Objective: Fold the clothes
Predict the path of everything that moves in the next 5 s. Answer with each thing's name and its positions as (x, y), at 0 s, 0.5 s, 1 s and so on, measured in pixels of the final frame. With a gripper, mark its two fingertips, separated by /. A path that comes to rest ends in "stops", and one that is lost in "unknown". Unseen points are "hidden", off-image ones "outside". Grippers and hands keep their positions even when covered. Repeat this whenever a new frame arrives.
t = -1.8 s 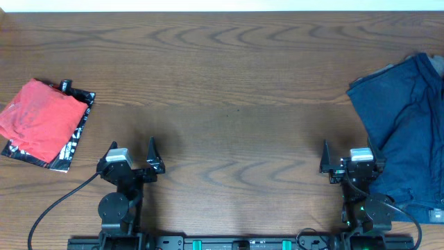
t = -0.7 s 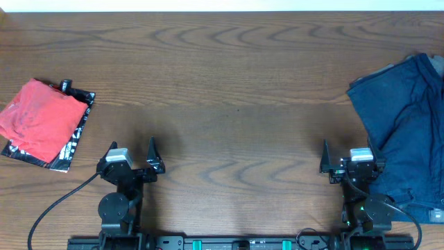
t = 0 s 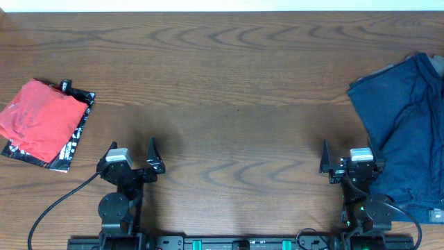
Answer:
blue shorts: (411, 138) (411, 138) (411, 138) (411, 138) (411, 138) (411, 138) (411, 138) (411, 138) (411, 138) (411, 138) (401, 124)
robot's left gripper: (117, 143)/(152, 139) (117, 143)/(152, 139) (117, 145)/(153, 141) (118, 152)/(154, 147) (122, 150)/(159, 147) stops
robot's right gripper: (326, 140)/(366, 136) (332, 139)/(373, 137) (329, 140)/(369, 138) (335, 145)/(376, 144) (322, 134)/(360, 134) (359, 171)/(392, 195) (363, 178)/(394, 201) (369, 189)/(383, 200) (363, 184)/(382, 199) (372, 192)/(372, 192) (380, 115)/(380, 115)

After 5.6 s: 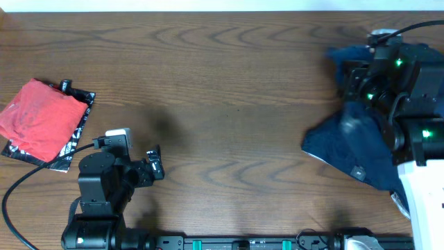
blue shorts: (388, 108) (350, 111) (312, 112) (306, 110) (302, 109) (302, 109) (302, 109) (300, 107) (300, 107) (300, 107) (276, 100)
dark navy shorts: (395, 138) (411, 125) (407, 125) (404, 126) (402, 126) (402, 126) (402, 126) (401, 126) (401, 126) (401, 126) (386, 126)
robot's left gripper: (123, 150)/(159, 146) (122, 148)/(159, 144) (121, 144)/(158, 141) (132, 136)/(164, 128) (163, 130)/(187, 117) (198, 134)/(221, 124) (216, 131)/(221, 129) (169, 88)/(169, 87) (170, 105)/(186, 92) (202, 119)/(222, 112) (211, 115)/(212, 114)
robot's right gripper: (339, 64)/(339, 64) (260, 101)/(260, 101) (234, 110)/(264, 99) (334, 105)/(372, 116) (358, 118)/(395, 136) (358, 120)/(395, 138) (357, 122)/(395, 139) stops

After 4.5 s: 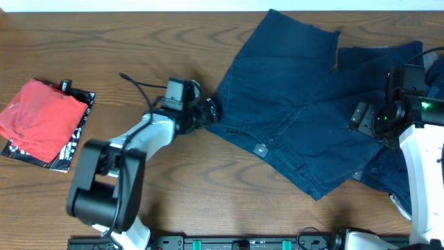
blue shorts: (300, 107) (276, 100) (253, 94) (245, 92) (245, 92) (245, 92) (242, 92) (214, 99) (206, 102) stops
dark navy shorts: (401, 126) (386, 126) (375, 126) (373, 126) (373, 126) (373, 126) (373, 126) (373, 126) (373, 126) (383, 126) (403, 127)
robot's left gripper: (202, 119)/(222, 112) (211, 115)/(212, 114) (137, 80)/(160, 64) (178, 148)/(204, 133) (212, 169)/(239, 153) (219, 169)/(237, 158) (223, 169)/(224, 169) (157, 164)/(158, 164) (145, 167)/(146, 167) stops
robot's right gripper: (357, 124)/(395, 142) (357, 124)/(395, 142) (357, 123)/(395, 140) (357, 123)/(395, 139) (357, 124)/(395, 139) (357, 124)/(395, 140) (357, 124)/(395, 140) (346, 123)/(377, 131) (323, 111)/(323, 111) (318, 125)/(318, 125) (390, 149)/(391, 150)

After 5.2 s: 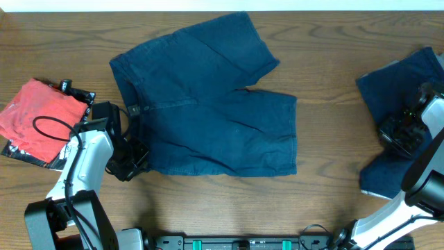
blue shorts: (205, 102) (205, 102) (205, 102) (205, 102) (205, 102) (205, 102) (210, 103) (224, 103) (239, 104) (234, 104) (215, 103)
robot's left gripper: (145, 168)/(146, 167) (145, 168)/(146, 167) (145, 168)/(146, 167) (145, 168)/(146, 167) (145, 168)/(146, 167) (145, 168)/(146, 167) (157, 177)/(157, 177) (182, 199)/(183, 199) (174, 141)/(175, 141) (160, 126)/(160, 125) (140, 118)/(140, 118)
robot's right gripper: (384, 144)/(386, 145) (352, 125)/(363, 132) (303, 156)/(317, 165) (284, 171)/(298, 181) (283, 166)/(295, 176) (294, 166)/(294, 166) (314, 153)/(314, 153) (364, 129)/(364, 129) (355, 70)/(355, 70) (303, 35)/(303, 35) (268, 41)/(271, 41)

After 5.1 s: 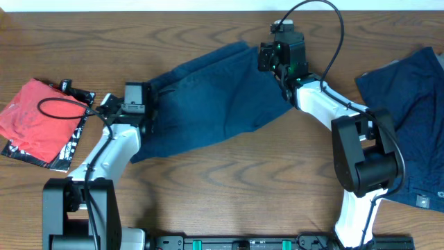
blue shorts: (210, 103) (203, 107) (198, 111) (198, 111) (198, 112) (218, 129) (230, 138) (232, 139) stops
robot's left gripper: (135, 120)/(136, 119) (136, 136)/(136, 135) (139, 147)/(139, 146) (139, 148)/(140, 147) (139, 148)/(140, 148) (151, 156)/(151, 156) (161, 157)/(162, 156) (160, 148)/(161, 147) stops
robot's right gripper: (264, 44)/(268, 44) (276, 82)/(280, 82) (274, 99)/(281, 98) (263, 78)/(271, 77) (258, 89)/(260, 89) (296, 123)/(296, 123) (300, 113)/(322, 114) (282, 90)/(302, 91) (278, 85)/(294, 88) (284, 90)/(289, 91) (304, 85)/(304, 85)

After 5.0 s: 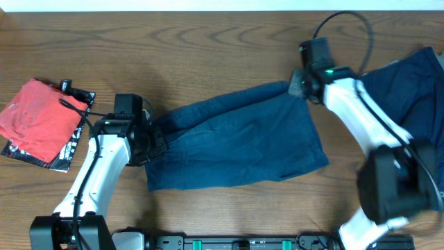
blue shorts: (234, 140) (244, 131) (234, 129) (224, 127) (219, 126) (223, 127) (230, 128) (238, 127) (238, 128) (235, 130) (219, 132)
robot's left gripper: (161, 151)/(162, 151) (161, 144)/(161, 144) (147, 142)/(147, 142) (143, 143)/(145, 140) (125, 138)/(140, 119) (134, 155)/(151, 136) (129, 161)/(154, 138) (150, 157)/(175, 139) (165, 154)/(175, 147) (162, 149)/(163, 149) (155, 133)/(156, 132)
robot's right gripper: (304, 85)/(304, 85) (320, 66)/(320, 66) (298, 57)/(298, 57) (286, 63)/(288, 63) (290, 82)/(299, 83) (297, 127)/(301, 127) (307, 137)/(311, 137) (320, 126)/(328, 128) (318, 115)/(325, 116) (284, 115)/(284, 115) (229, 134)/(229, 134)

